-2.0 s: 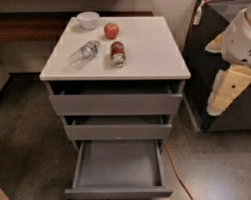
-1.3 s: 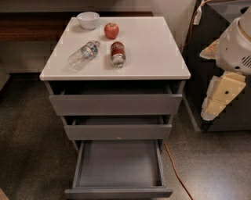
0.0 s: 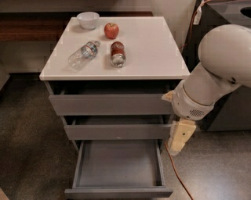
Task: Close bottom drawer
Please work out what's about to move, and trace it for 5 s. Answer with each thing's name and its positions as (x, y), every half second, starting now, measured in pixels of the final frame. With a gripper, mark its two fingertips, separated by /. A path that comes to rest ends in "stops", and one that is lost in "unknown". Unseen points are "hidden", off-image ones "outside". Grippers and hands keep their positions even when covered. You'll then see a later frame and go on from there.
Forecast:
robot gripper: (162, 98)/(173, 153) (160, 100)/(170, 155) (154, 106)/(164, 158) (147, 114)/(157, 162) (142, 122)/(151, 167) (137, 129)/(145, 172) (132, 136)/(139, 179) (127, 146)/(133, 188) (123, 152)/(129, 194) (122, 155)/(129, 196) (122, 156)/(128, 197)

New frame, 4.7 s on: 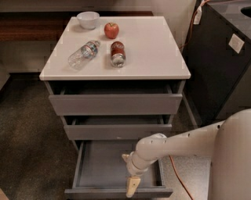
robot gripper: (122, 155)/(129, 196) (122, 157)/(128, 198) (121, 159)/(128, 198) (120, 162)/(128, 198) (119, 165)/(127, 198) (118, 169)/(126, 198) (117, 171)/(124, 198) (116, 173)/(122, 198) (114, 175)/(120, 198) (113, 175)/(119, 198) (114, 179)/(118, 198)

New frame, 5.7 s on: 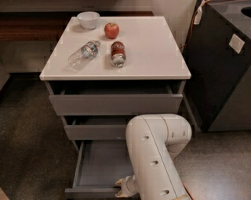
grey drawer: (119, 167) (119, 166) (119, 164) (119, 162) (119, 161) (119, 157) (119, 155) (119, 154) stops
robot gripper: (115, 184)/(115, 196) (116, 182)/(116, 193) (117, 180)/(117, 191) (119, 177)/(118, 188) (119, 175)/(119, 185) (120, 172)/(120, 180) (121, 168)/(121, 176) (121, 159)/(123, 176) (122, 150)/(125, 175) (120, 148)/(124, 180) (116, 155)/(120, 183)

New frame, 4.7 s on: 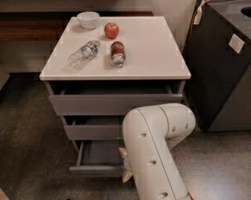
grey drawer: (119, 152) (119, 152) (119, 152) (119, 152) (119, 152) (119, 152) (119, 151) (119, 148) (118, 146) (118, 143) (118, 140)
robot gripper: (119, 148)/(123, 182) (116, 159)/(119, 181) (116, 174)/(116, 177) (117, 177)/(117, 180) (118, 178)/(118, 181) (120, 175)/(121, 177) (122, 171)/(122, 174) (123, 167)/(124, 170) (125, 163)/(125, 166) (126, 159)/(126, 162) (127, 155)/(127, 158)

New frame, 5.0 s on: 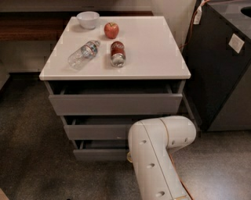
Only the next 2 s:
robot gripper: (127, 155)/(127, 158) (128, 153)/(128, 155) (128, 152)/(129, 155) (127, 152)/(128, 157) (124, 155)/(125, 164)

